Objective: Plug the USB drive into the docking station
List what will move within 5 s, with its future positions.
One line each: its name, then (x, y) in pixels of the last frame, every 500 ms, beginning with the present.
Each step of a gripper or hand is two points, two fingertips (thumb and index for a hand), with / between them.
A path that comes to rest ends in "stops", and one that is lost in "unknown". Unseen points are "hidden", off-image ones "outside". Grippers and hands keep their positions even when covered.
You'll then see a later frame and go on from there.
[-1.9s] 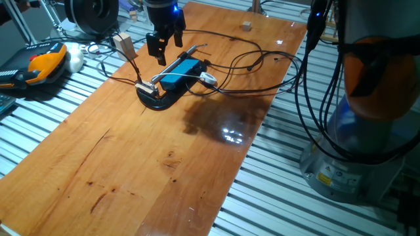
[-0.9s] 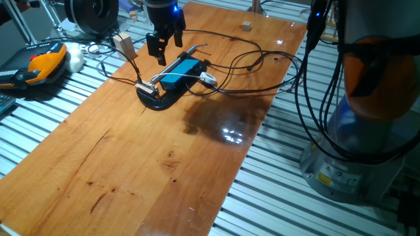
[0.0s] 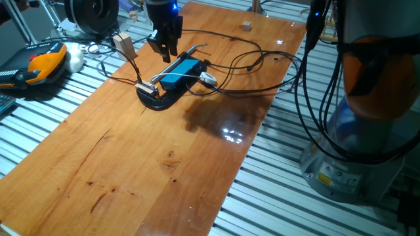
gripper: (167, 61)/(174, 54) (169, 59)/(170, 58) (169, 58)/(169, 58) (167, 58)/(167, 58) (165, 55)/(165, 55) (159, 56)/(159, 56) (157, 58)/(157, 58) (157, 57)/(157, 57) (157, 57)/(157, 57) (153, 54)/(153, 54) (151, 54)/(151, 54)

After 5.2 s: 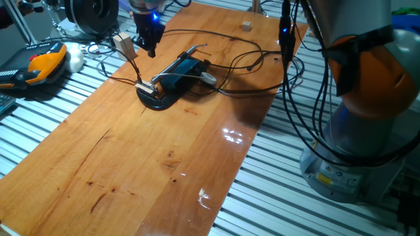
human hand: (41, 9)/(39, 3) (41, 11)/(40, 4) (41, 12)/(40, 5) (41, 12)/(40, 5) (42, 12)/(40, 5) (42, 13)/(40, 5) (42, 14)/(40, 6) (41, 15)/(40, 7) stops
gripper: (151, 55)/(151, 55) (150, 58)/(150, 58) (148, 58)/(148, 58) (147, 58)/(147, 58) (147, 58)/(147, 58) (147, 57)/(147, 57) (143, 57)/(143, 57) (140, 60)/(140, 60) (140, 63)/(140, 63) stops

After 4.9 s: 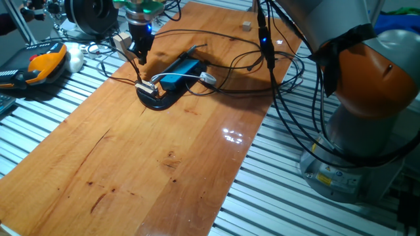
human hand: (43, 18)/(42, 9) (43, 18)/(42, 10) (43, 19)/(42, 10) (43, 19)/(42, 11) (43, 20)/(42, 11) (41, 19)/(41, 11) (35, 18)/(41, 13) stops
gripper: (140, 64)/(142, 62) (139, 65)/(144, 62) (139, 68)/(144, 64) (139, 68)/(143, 65) (138, 69)/(143, 65) (137, 68)/(141, 64) (136, 66)/(140, 62) (135, 68)/(140, 64) (136, 71)/(140, 67) stops

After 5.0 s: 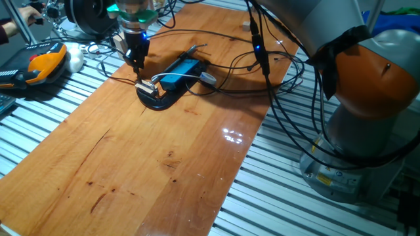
small black USB drive: (138, 72) (138, 72) (138, 72) (138, 72) (138, 72) (138, 71) (136, 65) (135, 58) (133, 54) (129, 50) (126, 50)
human hand: (35, 21)/(42, 16) (35, 21)/(42, 16) (35, 21)/(42, 16) (34, 21)/(41, 16) (34, 21)/(41, 16) (34, 20)/(41, 15) (32, 17)/(39, 12) (30, 12)/(36, 7) (28, 10)/(34, 5) (25, 7)/(31, 2) (24, 6)/(30, 1)
gripper: (135, 72)/(140, 68) (135, 72)/(139, 68) (135, 71)/(139, 67) (134, 71)/(138, 68) (135, 70)/(137, 69) (135, 69)/(137, 68) (133, 64)/(135, 63) (132, 57)/(133, 56) (130, 51)/(131, 50) (127, 47)/(128, 46) (124, 45)/(126, 44)

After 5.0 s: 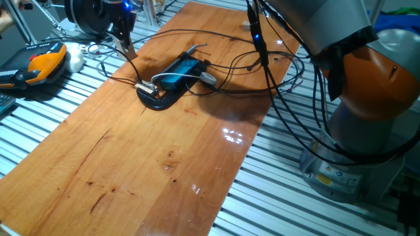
small black USB drive: (126, 50) (125, 49) (123, 46) (121, 44) (122, 43) (126, 46) (134, 54) (139, 62) (141, 70) (142, 74) (144, 77)
human hand: (24, 6)/(30, 1) (23, 5)/(29, 1) outside outside outside outside outside (27, 13)/(33, 6) (30, 18)/(33, 8) (31, 20)/(34, 10) (33, 22)/(36, 12)
gripper: (124, 45)/(126, 44) (123, 45)/(125, 44) (120, 43)/(122, 42) (118, 42)/(119, 40) (118, 40)/(120, 39) (122, 41)/(123, 40) (130, 49)/(132, 48) (137, 59)/(138, 57) (139, 67)/(140, 66) (139, 71)/(141, 70) (141, 74)/(143, 73)

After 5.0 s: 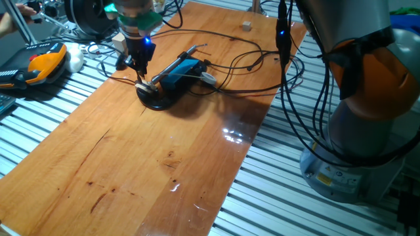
gripper: (141, 74)/(143, 73) (143, 76)/(145, 75) (145, 78)/(146, 76) (145, 79)/(147, 78) stops

